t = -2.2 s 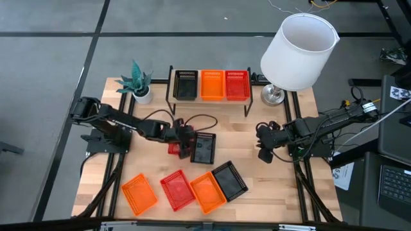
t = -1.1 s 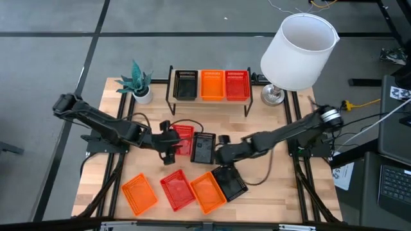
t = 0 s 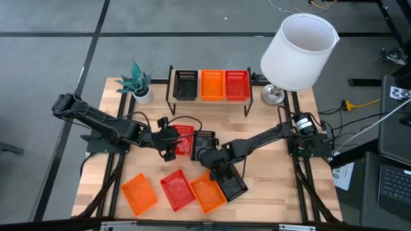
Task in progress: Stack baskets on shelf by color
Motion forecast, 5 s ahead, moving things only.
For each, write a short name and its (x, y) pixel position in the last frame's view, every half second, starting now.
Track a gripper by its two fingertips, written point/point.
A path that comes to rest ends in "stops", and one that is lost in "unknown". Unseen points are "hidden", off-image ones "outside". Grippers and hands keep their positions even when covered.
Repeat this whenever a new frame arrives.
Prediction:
black plastic basket: (204, 146) (204, 142) (204, 125) (190, 75) (188, 71) (187, 76) (187, 80) (186, 83) stops
robot's left gripper: (182, 135)/(183, 141) (182, 135)/(183, 141) (179, 146)/(180, 152) (172, 151)/(172, 157) (172, 150)/(172, 156) (172, 149)/(172, 156) (172, 149)/(172, 156) (172, 149)/(172, 156) (172, 149)/(172, 156) (172, 146)/(173, 153) (172, 146)/(173, 152)
robot's right gripper: (206, 163)/(205, 159) (208, 156)/(208, 155) (212, 140)/(212, 140) (192, 92)/(192, 92) (190, 84)/(190, 84) (190, 90)/(190, 90) (190, 93)/(190, 92) (189, 94)/(190, 90) (197, 94)/(198, 89) (226, 156)/(225, 151) (210, 177)/(207, 172)

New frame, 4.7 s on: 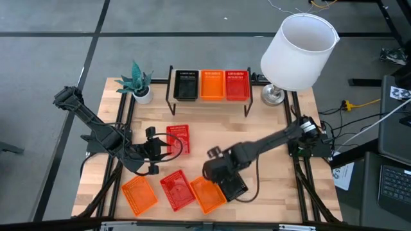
orange plastic basket: (207, 192) (207, 192) (207, 192) (200, 191) (206, 124) (212, 83) (212, 132) (214, 140) (221, 139) stops
robot's right gripper: (219, 175)/(216, 171) (208, 179)/(205, 175) (207, 177)/(205, 172) (203, 171)/(203, 171) (218, 121)/(218, 121) (227, 74)/(227, 74) (224, 122)/(224, 122) (223, 128)/(223, 128) (221, 127)/(221, 126) (227, 145)/(227, 144) (225, 159)/(222, 154)

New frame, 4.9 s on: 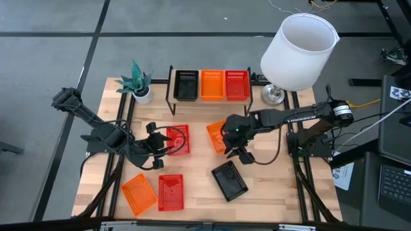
orange plastic basket: (222, 136) (222, 137) (221, 138) (220, 140) (200, 119) (196, 72) (208, 73) (213, 78) (213, 80) (212, 85) (211, 85)
robot's right gripper: (227, 158)/(225, 155) (225, 155)/(222, 148) (227, 153)/(225, 146) (226, 151)/(226, 151) (209, 143)/(209, 143) (196, 84)/(196, 84) (210, 82)/(210, 82) (212, 87)/(212, 87) (213, 91)/(214, 91) stops

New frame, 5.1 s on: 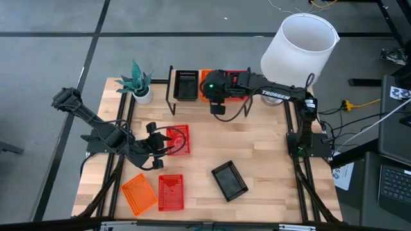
red plastic basket: (178, 140) (178, 140) (178, 140) (178, 140) (178, 140) (179, 130) (181, 120) stops
red plastic basket: (171, 192) (171, 192) (171, 192) (171, 192) (171, 192) (190, 186) (210, 179) (214, 178) stops
orange plastic basket: (139, 194) (139, 194) (139, 194) (139, 194) (139, 194) (164, 173) (189, 152) (194, 148) stops
black plastic basket: (230, 181) (230, 181) (230, 181) (230, 181) (230, 181) (239, 178) (247, 175) (249, 175) (249, 175) (239, 163) (229, 153)
robot's left gripper: (174, 140)/(175, 146) (174, 140)/(175, 146) (174, 139)/(176, 145) (150, 185)/(151, 187) (139, 191)/(139, 191) (180, 158)/(180, 158) (206, 149)/(206, 149) (186, 170)/(186, 170) (186, 169)/(186, 172) (188, 164)/(189, 166) (190, 160)/(190, 163)
robot's right gripper: (211, 96)/(212, 91) (212, 101)/(213, 96) (244, 155)/(242, 151) (260, 173)/(257, 169) (256, 173)/(254, 168) (255, 173)/(252, 168) (254, 171)/(251, 167) (242, 164)/(241, 159) (251, 172)/(250, 168) (233, 157)/(232, 154) (213, 145)/(213, 140)

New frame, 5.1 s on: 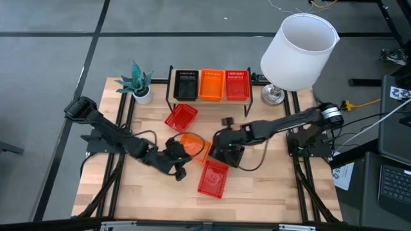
red plastic basket: (213, 179) (213, 179) (213, 179) (218, 179) (218, 179) (218, 179) (218, 179) (217, 178) (209, 173) (211, 175) (223, 182)
robot's left gripper: (192, 157)/(193, 159) (209, 165)/(209, 169) (194, 186)/(193, 190) (213, 172)/(212, 177) (214, 172)/(213, 177) (203, 176)/(202, 181) (202, 181)/(201, 186) (212, 182)/(211, 186) (202, 177)/(201, 181) (214, 175)/(213, 179) (200, 182)/(199, 187)
robot's right gripper: (219, 142)/(219, 137) (250, 146)/(251, 142) (251, 153)/(251, 149) (246, 171)/(244, 166) (237, 182)/(234, 178) (233, 178)/(230, 174) (235, 193)/(232, 189) (249, 161)/(248, 157) (250, 160)/(249, 156) (250, 160)/(248, 156) (250, 166)/(248, 162)

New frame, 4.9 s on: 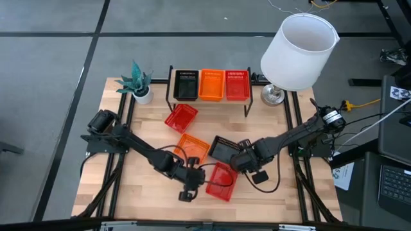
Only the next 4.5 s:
red plastic basket: (222, 182) (229, 184) (238, 188) (237, 188) (237, 188) (237, 186) (233, 188) (231, 153) (239, 87) (239, 71)
robot's left gripper: (202, 181)/(201, 186) (216, 188)/(214, 192) (207, 177)/(206, 181) (196, 154)/(196, 158) (196, 150)/(196, 154) (196, 150)/(196, 154) (196, 151)/(196, 155) (195, 156)/(194, 160) (192, 166)/(191, 170) (192, 164)/(191, 168)
robot's right gripper: (248, 167)/(247, 162) (259, 147)/(258, 143) (259, 174)/(257, 170) (252, 195)/(249, 191) (254, 205)/(251, 201) (252, 198)/(250, 195) (251, 195)/(251, 195) (252, 161)/(252, 161) (251, 99)/(251, 99) (247, 85)/(247, 85)

